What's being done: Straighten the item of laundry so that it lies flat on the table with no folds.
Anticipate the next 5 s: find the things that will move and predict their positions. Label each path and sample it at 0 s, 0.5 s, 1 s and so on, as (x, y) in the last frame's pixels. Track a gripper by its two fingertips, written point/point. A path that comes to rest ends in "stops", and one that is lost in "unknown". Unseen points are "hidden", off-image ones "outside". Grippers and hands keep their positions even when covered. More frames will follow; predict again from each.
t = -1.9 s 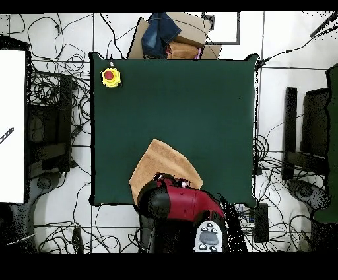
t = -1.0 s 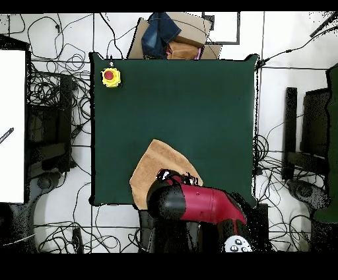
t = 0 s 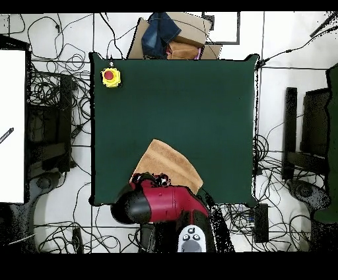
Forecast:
gripper: (151, 173)/(162, 173) (154, 173)/(165, 173) (154, 179)/(164, 179) (154, 181)/(164, 181) (156, 171)/(166, 171) (153, 157)/(163, 157) (146, 158)/(155, 157) (147, 159)/(155, 159) (151, 159)/(159, 159) (152, 157)/(161, 157) (151, 154)/(159, 154)

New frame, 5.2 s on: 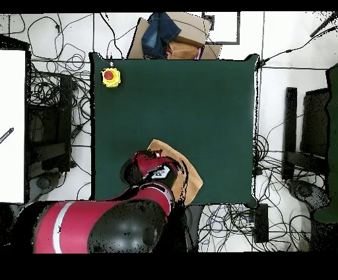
gripper: (150, 149)/(159, 149) (151, 139)/(159, 139) (151, 138)/(159, 138) (151, 138)/(159, 138) (151, 137)/(159, 137) (155, 141)/(163, 142) (157, 146)/(165, 147) (157, 147)/(165, 149) (152, 153)/(159, 155) stops

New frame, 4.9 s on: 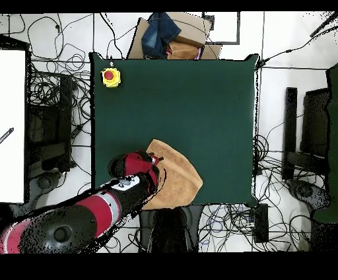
gripper: (154, 154)/(161, 156) (151, 152)/(158, 154) (149, 150)/(156, 153) (153, 148)/(160, 151) (153, 148)/(160, 151) (153, 148)/(160, 151) (153, 147)/(160, 151) (152, 145)/(159, 148) (152, 143)/(159, 147) (152, 142)/(159, 146) (151, 140)/(158, 143)

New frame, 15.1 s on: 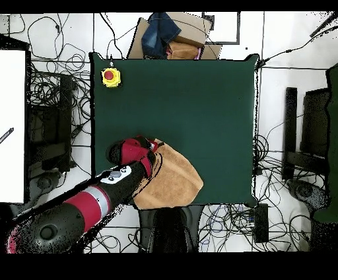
gripper: (154, 139)/(161, 142) (154, 139)/(161, 142) (155, 139)/(160, 141) (158, 142)/(158, 142) (158, 142)/(158, 142) (161, 141)/(161, 141) (168, 138)/(168, 138) (168, 135)/(168, 135) (165, 133)/(165, 133) (164, 130)/(164, 130) (160, 130)/(160, 130)

